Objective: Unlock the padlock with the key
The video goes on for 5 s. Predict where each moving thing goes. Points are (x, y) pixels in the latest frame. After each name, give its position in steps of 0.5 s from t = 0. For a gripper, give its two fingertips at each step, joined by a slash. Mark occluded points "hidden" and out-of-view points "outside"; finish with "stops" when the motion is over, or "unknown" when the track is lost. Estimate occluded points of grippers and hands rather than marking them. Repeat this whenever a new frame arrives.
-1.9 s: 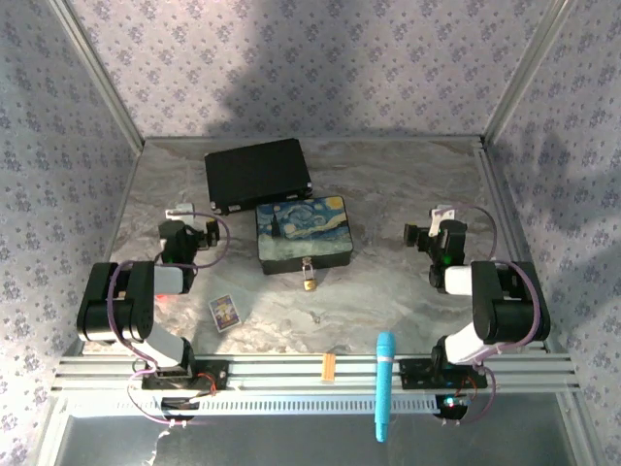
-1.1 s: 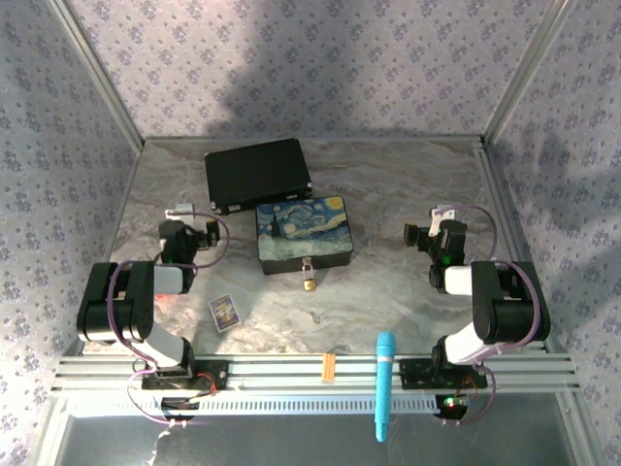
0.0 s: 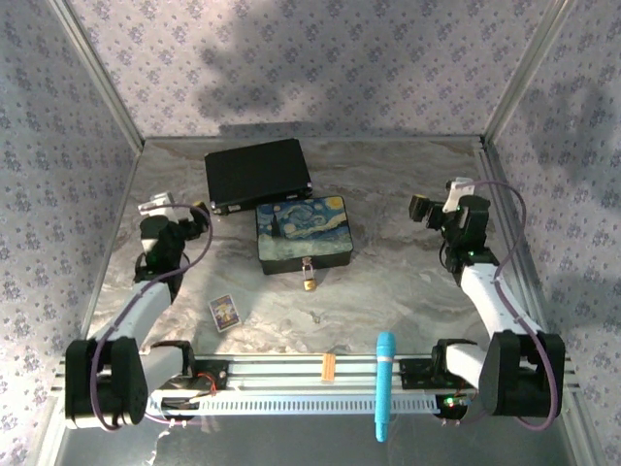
robot's left gripper: (164, 215)/(197, 204) (226, 247)/(251, 235) (259, 279)/(283, 269) (269, 285)/(293, 275) (267, 283)/(292, 274) (266, 283)/(291, 272) (278, 293)/(298, 280) (290, 292)/(297, 274) (294, 283)/(296, 277) (293, 283)/(294, 280) (291, 279)/(291, 279)
robot's right gripper: (419, 197)/(453, 201) (357, 252)/(386, 249) (320, 308)/(341, 299) (309, 317)/(322, 310) (313, 318)/(322, 314) (316, 319)/(320, 318) (321, 312)/(321, 312) (312, 288)/(312, 288) (305, 286)/(306, 286) (303, 286)/(303, 286) (295, 288)/(311, 286)

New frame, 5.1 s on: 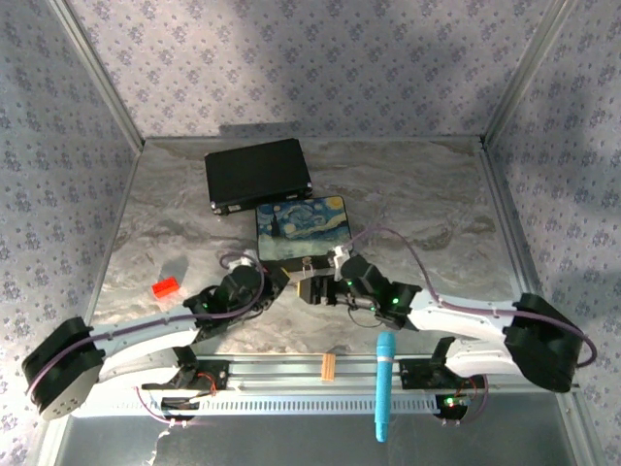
small silver key: hidden (295, 272) (295, 270) (296, 266) (296, 264) (312, 269) (334, 273) (339, 279) (338, 283) (337, 283) (331, 282)
robot's left gripper: (288, 275)/(288, 275) (299, 258)/(299, 258) (299, 255)/(299, 255) (298, 256)/(298, 256) (298, 256)/(298, 256) (283, 258)/(297, 253) (288, 279)/(309, 274) (305, 279)/(318, 276) (313, 277)/(320, 276) (314, 277)/(321, 276) (319, 277)/(321, 276)
robot's right gripper: (300, 285)/(318, 283) (296, 277)/(301, 274) (296, 275)/(299, 272) (298, 270)/(299, 268) (298, 268)/(299, 267) (311, 268)/(311, 268) (345, 272)/(345, 272) (347, 280)/(347, 280) (341, 281)/(341, 281) stops

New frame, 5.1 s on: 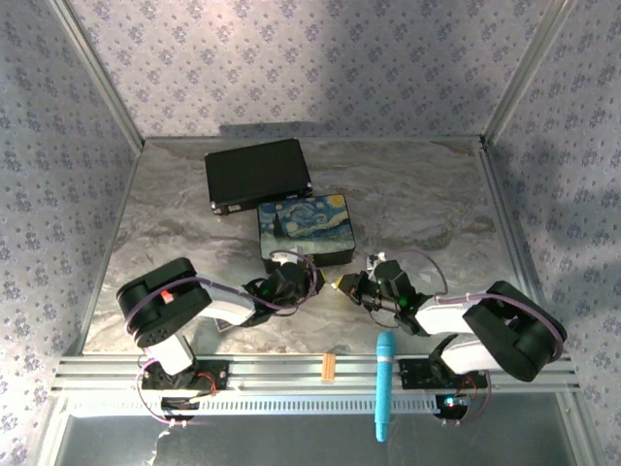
Starry Night tin box: (307, 232) (304, 229) (301, 227) (298, 224) stops
brass padlock: (315, 272) (316, 269) (316, 265) (315, 261) (314, 259) stops
small silver key: (330, 282) (328, 281) (329, 277) (329, 273) (330, 271) stops
robot's left gripper: (320, 276)/(322, 276) (319, 273)/(320, 272) (318, 273)/(320, 272) (317, 265)/(319, 264) (317, 265)/(318, 263) (317, 264)/(319, 263) (319, 262)/(320, 260) stops
robot's right gripper: (337, 282)/(338, 283) (334, 281)/(335, 281) (335, 281)/(335, 281) (338, 276)/(338, 276) (336, 272)/(336, 272) (336, 272)/(336, 272) (339, 273)/(339, 273) (334, 266)/(334, 266) (338, 271)/(338, 271) (338, 269)/(338, 269) (333, 265)/(333, 265)

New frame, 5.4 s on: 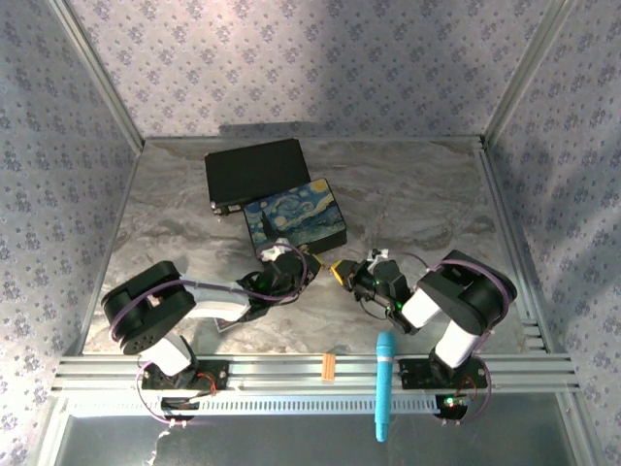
small silver key: (328, 267) (321, 279) (334, 282) (337, 284) (340, 285) hidden hidden hidden hidden hidden hidden
robot's left gripper: (317, 264)/(319, 262) (316, 267)/(319, 265) (316, 269)/(319, 266) (317, 272)/(322, 268) (306, 285)/(321, 271) (327, 279)/(329, 253) (323, 268)/(321, 254) (319, 262)/(319, 260) (285, 288)/(297, 271) (241, 277)/(258, 264) (234, 283)/(251, 272)
robot's right gripper: (332, 266)/(332, 266) (323, 277)/(323, 277) (337, 278)/(337, 278) (340, 271)/(340, 272) (338, 272)/(338, 272) (324, 263)/(324, 263) (318, 265)/(318, 265) (320, 263)/(320, 263) (324, 266)/(332, 266) (286, 276)/(296, 273) (281, 285)/(291, 280)

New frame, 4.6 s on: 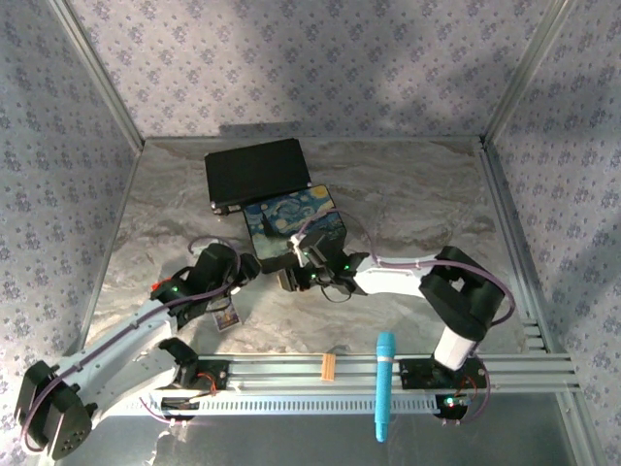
robot's left gripper: (238, 277)/(254, 264) (234, 283)/(251, 272) (234, 285)/(250, 273) (234, 285)/(250, 273) (247, 284)/(261, 272) (279, 284)/(291, 272) (294, 272)/(305, 261) (297, 273)/(307, 263) (304, 276)/(311, 270) (305, 273)/(305, 273) (292, 256)/(292, 256)
robot's right gripper: (282, 278)/(292, 274) (281, 286)/(291, 280) (281, 287)/(290, 280) (289, 283)/(289, 282) (296, 289)/(296, 289) (302, 290)/(302, 290) (315, 283)/(316, 283) (317, 286)/(317, 285) (311, 283)/(312, 283) (304, 289)/(316, 278) (307, 266)/(320, 261)

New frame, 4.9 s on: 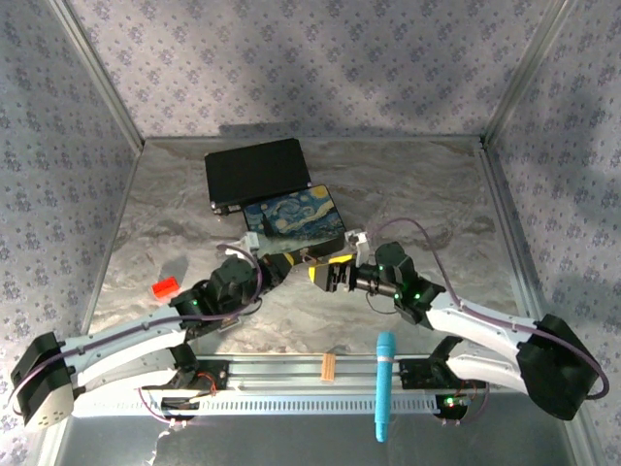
Starry Night tin box: (294, 227) (294, 227) (294, 227) (294, 227) (294, 227) (294, 227) (294, 227) (292, 226) (291, 225) (288, 224) (281, 230)
small silver key: hidden (296, 260) (298, 260) (299, 259) (318, 262) (340, 274) (346, 277) (348, 277) (347, 278) (345, 276) (323, 275)
robot's left gripper: (291, 258)/(291, 258) (294, 250)/(294, 250) (296, 249)/(296, 249) (297, 250)/(297, 249) (280, 255)/(297, 246) (296, 266)/(317, 259) (299, 268)/(321, 260) (300, 274)/(311, 271) (292, 272)/(312, 266) (294, 266)/(302, 263) (294, 272)/(298, 270)
robot's right gripper: (310, 270)/(329, 263) (300, 262)/(304, 259) (299, 261)/(299, 260) (299, 259)/(299, 259) (323, 262)/(323, 262) (344, 272)/(344, 272) (350, 276)/(350, 276) (352, 275)/(352, 275) (351, 278)/(352, 278) (350, 276)/(351, 276) (326, 275)/(326, 275)

